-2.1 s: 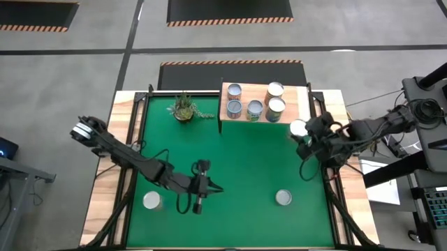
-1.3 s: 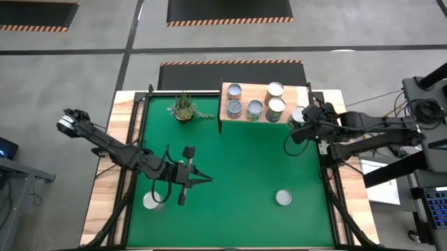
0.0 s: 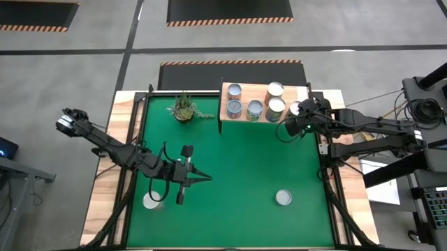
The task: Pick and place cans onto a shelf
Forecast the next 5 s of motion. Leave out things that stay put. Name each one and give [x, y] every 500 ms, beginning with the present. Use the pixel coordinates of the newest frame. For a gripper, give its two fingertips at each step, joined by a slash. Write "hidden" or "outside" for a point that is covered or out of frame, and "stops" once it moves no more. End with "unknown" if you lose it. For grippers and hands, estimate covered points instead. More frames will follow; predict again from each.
robot's left gripper: [212, 178]/[212, 178] [212, 178]/[212, 178] [212, 178]/[212, 178] [212, 178]/[212, 178] [212, 178]/[212, 178] [212, 175]/[212, 175] [212, 175]/[212, 175] [212, 175]/[212, 175] [212, 175]/[212, 176] [209, 177]/[209, 177] [179, 180]/[179, 180]
robot's right gripper: [288, 115]/[302, 106] [291, 107]/[304, 99] [296, 124]/[301, 120] [303, 112]/[303, 112] [301, 105]/[301, 105] [290, 106]/[290, 106] [297, 110]/[297, 110] [298, 110]/[298, 110] [295, 106]/[295, 106] [278, 129]/[278, 129] [276, 146]/[276, 146]

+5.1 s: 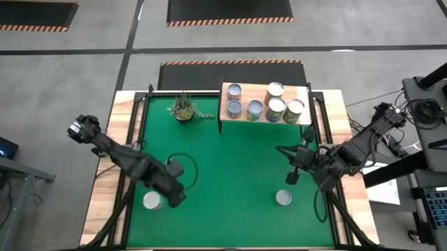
blue and yellow labelled can: [153, 201] hidden hidden hidden hidden [210, 191] [238, 162] [238, 159] [240, 159] [244, 163] [250, 168]
robot's left gripper: [175, 188]/[175, 188] [152, 199]/[157, 202] [142, 196]/[157, 206] [144, 195]/[159, 206] [147, 197]/[158, 205] [200, 176]/[207, 192] [217, 151]/[220, 168] [222, 167]/[223, 181] [231, 157]/[235, 171] [239, 152]/[244, 169] [244, 158]/[250, 174]
robot's right gripper: [277, 148]/[277, 148] [277, 154]/[277, 154] [277, 154]/[277, 154] [277, 154]/[277, 154] [277, 154]/[277, 154] [277, 154]/[277, 154] [283, 167]/[283, 167] stops

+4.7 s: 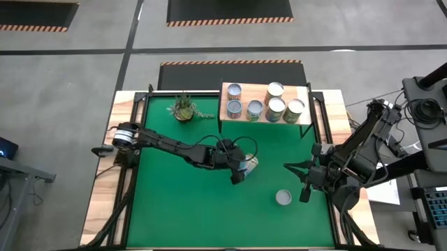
blue and yellow labelled can: [247, 165] [252, 170] [258, 175] [258, 180] [237, 183] [220, 184] [221, 177] stops
robot's left gripper: [240, 152]/[246, 169] [245, 160]/[250, 176] [246, 165]/[249, 177] [258, 172]/[257, 189] [231, 178]/[226, 196] [223, 177]/[216, 194] [222, 169]/[217, 186] stops
robot's right gripper: [285, 165]/[285, 165] [285, 165]/[285, 165] [285, 165]/[285, 165] [286, 162]/[286, 162] [282, 160]/[282, 160] [258, 185]/[260, 170] [243, 183]/[243, 161] [234, 189]/[232, 167] [231, 192]/[229, 171] [229, 189]/[228, 167] [226, 184]/[225, 163]

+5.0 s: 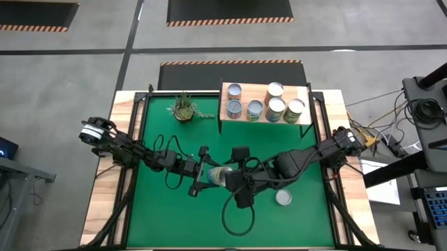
blue and yellow labelled can: [221, 176] [221, 177] [232, 172] [247, 134] [271, 88] [295, 76] [299, 84] [294, 89] stops
robot's right gripper: [226, 184]/[225, 163] [226, 185]/[225, 167] [232, 185]/[230, 167] [247, 147]/[250, 130] [274, 83]/[284, 70] [295, 77]/[306, 67] [298, 88]/[308, 80] [290, 91]/[300, 83] [289, 93]/[299, 84] [289, 88]/[300, 79] [297, 84]/[306, 77]

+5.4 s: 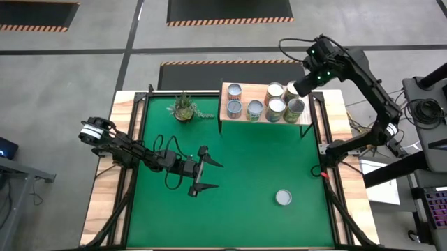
robot's right gripper: [307, 82]/[307, 82] [306, 84]/[306, 84] [303, 87]/[303, 87] [302, 86]/[302, 86] [311, 94]/[311, 94] [308, 96]/[308, 96] [297, 107]/[297, 107] [292, 106]/[292, 106] stops

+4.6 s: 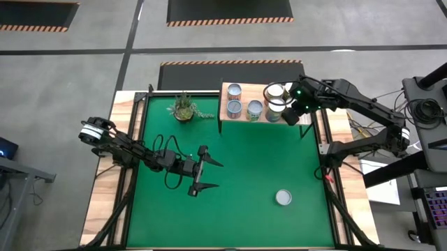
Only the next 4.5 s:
robot's right gripper: [291, 108]/[291, 108] [292, 106]/[292, 106] [290, 93]/[290, 93] [289, 86]/[289, 86] [288, 90]/[289, 89] [288, 91]/[288, 91] [290, 98]/[290, 98] [296, 123]/[296, 123] [296, 117]/[296, 117] [296, 116]/[296, 116]

